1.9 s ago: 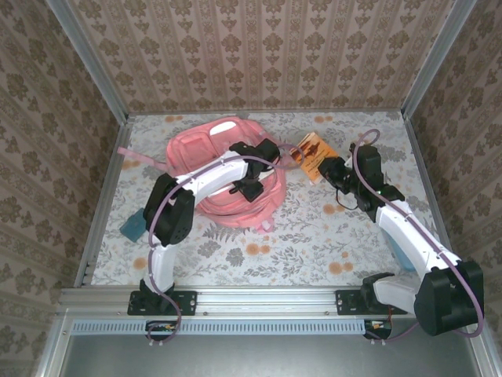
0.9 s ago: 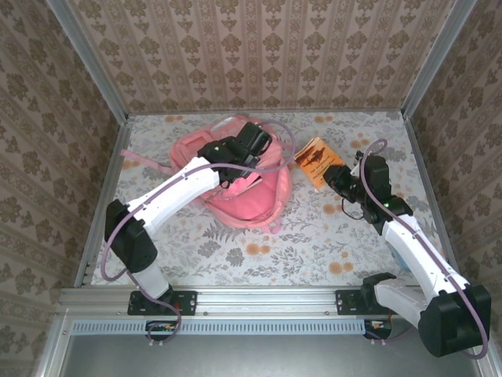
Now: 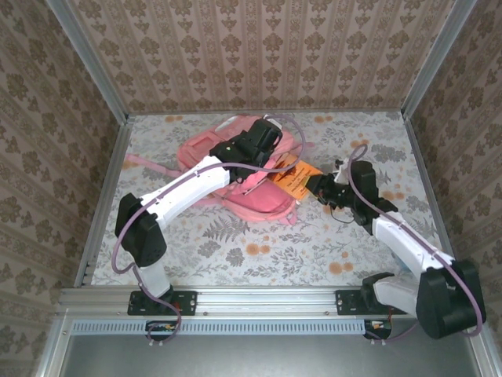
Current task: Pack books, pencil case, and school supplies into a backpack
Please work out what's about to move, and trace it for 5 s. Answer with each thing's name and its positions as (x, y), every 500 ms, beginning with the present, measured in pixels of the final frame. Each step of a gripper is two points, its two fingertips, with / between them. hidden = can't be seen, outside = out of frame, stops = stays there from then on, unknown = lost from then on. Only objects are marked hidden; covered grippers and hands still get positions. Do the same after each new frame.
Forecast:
pink backpack: (239, 167) (240, 167) (241, 167) (246, 166) (251, 164) (253, 163) stops
orange book: (295, 176) (263, 172) hidden hidden hidden hidden hidden hidden hidden hidden hidden
robot's left gripper: (255, 140)/(255, 140) (257, 141)/(258, 142) (255, 140)/(255, 140) (251, 143)/(251, 143) (270, 143)/(272, 143) (233, 149)/(251, 146) (208, 194)/(215, 188) (225, 193)/(233, 184) (226, 200)/(235, 189) (238, 203)/(243, 195) (242, 199)/(244, 196)
robot's right gripper: (304, 182)/(307, 185) (269, 171)/(271, 174) (254, 162)/(259, 171) (276, 166)/(282, 178) (320, 172)/(332, 183) (307, 184)/(326, 193) (278, 188)/(299, 193) (272, 190)/(294, 194) (272, 190)/(294, 194) (271, 191)/(293, 196) (266, 197)/(287, 200)

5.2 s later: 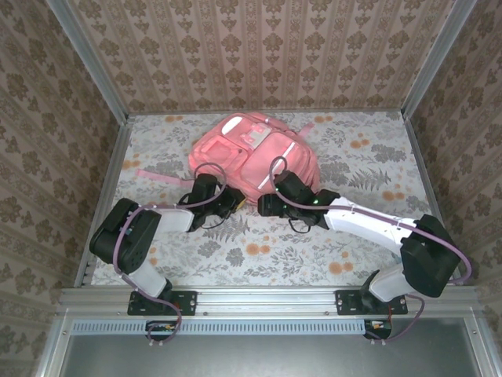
pink backpack: (255, 161) (260, 156) (262, 155) (262, 155) (263, 155) (261, 156) (257, 153) (257, 153) (256, 153) (256, 153) (251, 154)
robot's left gripper: (246, 198)/(247, 196) (259, 189)/(260, 188) (260, 190)/(261, 189) (261, 188)/(262, 187) (262, 187)/(262, 187) (254, 189)/(254, 189) (230, 186)/(237, 176) (243, 199)/(251, 187) (251, 200)/(257, 190) (253, 195)/(253, 195) (250, 190)/(250, 190)
robot's right gripper: (263, 203)/(282, 203) (262, 206)/(272, 205) (262, 199)/(272, 198) (267, 193)/(271, 192) (280, 195)/(282, 195) (297, 198)/(305, 197) (275, 203)/(289, 200) (271, 204)/(282, 204) (269, 199)/(275, 199) (275, 200)/(276, 200) (289, 193)/(290, 193)

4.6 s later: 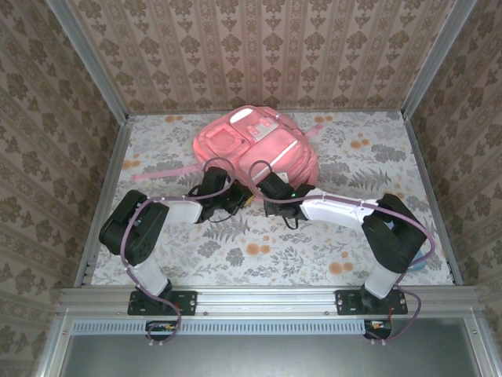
pink backpack: (256, 153) (250, 154) (245, 156) (242, 158) (239, 159) (236, 160) (233, 160) (232, 159) (233, 160) (235, 160) (238, 159)
robot's left gripper: (253, 194)/(253, 194) (246, 190)/(246, 190) (215, 194)/(219, 188) (224, 199)/(233, 187) (237, 204)/(242, 197) (213, 198)/(216, 194) (197, 200)/(205, 188) (208, 197)/(213, 187) (217, 201)/(220, 192) (222, 197)/(222, 196) (226, 192)/(226, 191)
robot's right gripper: (278, 200)/(278, 200) (290, 193)/(293, 193) (282, 191)/(290, 190) (279, 188)/(295, 185) (291, 165)/(301, 168) (277, 181)/(278, 181) (256, 173)/(256, 173) (253, 170)/(253, 170) (253, 171)/(253, 172) (262, 176)/(263, 177) (259, 191)/(271, 190)

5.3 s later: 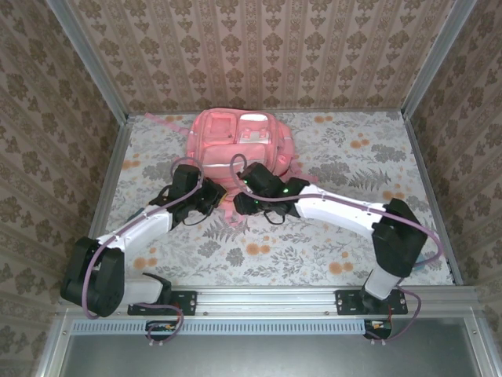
pink backpack: (239, 158) (239, 158) (239, 158) (237, 160) (233, 161) (232, 162) (233, 162) (237, 163) (244, 167) (251, 171) (255, 171)
robot's left gripper: (226, 192)/(226, 191) (228, 193)/(229, 192) (227, 192)/(227, 192) (215, 192)/(215, 192) (190, 195)/(198, 182) (208, 202)/(213, 190) (213, 196)/(213, 196) (213, 197)/(215, 194) (199, 189)/(213, 175) (220, 168)/(242, 168) (232, 185)/(250, 183)
robot's right gripper: (239, 201)/(249, 198) (240, 201)/(246, 199) (251, 199)/(252, 199) (274, 192)/(275, 192) (237, 198)/(237, 198) (231, 200)/(231, 200) (248, 203)/(248, 203) (276, 189)/(276, 189) (300, 188)/(304, 188) (288, 169)/(307, 174) (280, 182)/(296, 191)

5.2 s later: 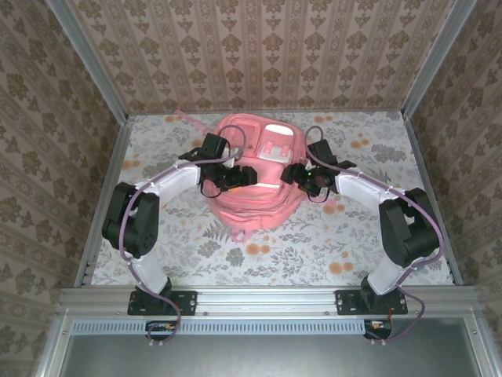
pink backpack: (257, 170) (261, 172) (260, 172) (258, 170) (252, 171) (245, 175) (241, 178) stops
robot's left gripper: (242, 185)/(258, 181) (251, 182)/(270, 191) (265, 184)/(279, 201) (268, 186)/(276, 197) (259, 180)/(260, 181) (243, 183)/(243, 183) stops
robot's right gripper: (285, 178)/(300, 186) (302, 161)/(322, 172) (310, 162)/(330, 172) (311, 162)/(330, 171) (303, 166)/(318, 167) (285, 168)/(296, 163) (278, 170)/(286, 164) (275, 175)/(281, 169) (276, 172)/(277, 170) (280, 167)/(280, 166) (269, 182)/(270, 182)

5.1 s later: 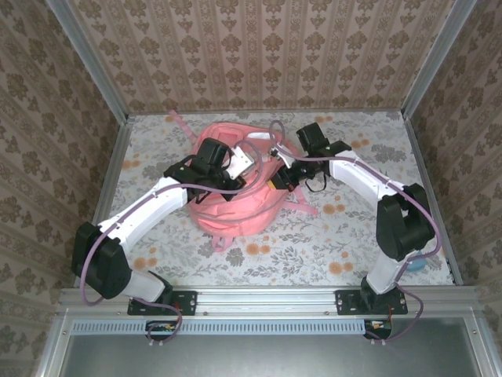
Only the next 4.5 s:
pink backpack: (242, 178) (245, 175) (248, 172) (250, 169) (248, 171) (246, 172) (246, 172) (246, 172) (239, 170) (227, 168)
robot's left gripper: (243, 180)/(244, 180) (254, 184)/(254, 184) (260, 178)/(260, 178) (264, 172)/(264, 172) (255, 179)/(255, 179) (253, 178)/(253, 178) (250, 177)/(250, 177) (250, 177)/(250, 177) (231, 167)/(244, 171) (229, 192)/(242, 188)
robot's right gripper: (270, 183)/(270, 183) (267, 190)/(267, 190) (270, 188)/(270, 188) (270, 188)/(275, 186) (277, 167)/(288, 172) (269, 169)/(273, 174) (267, 166)/(273, 174) (267, 164)/(273, 172) (258, 170)/(259, 172) (241, 169)/(242, 170)

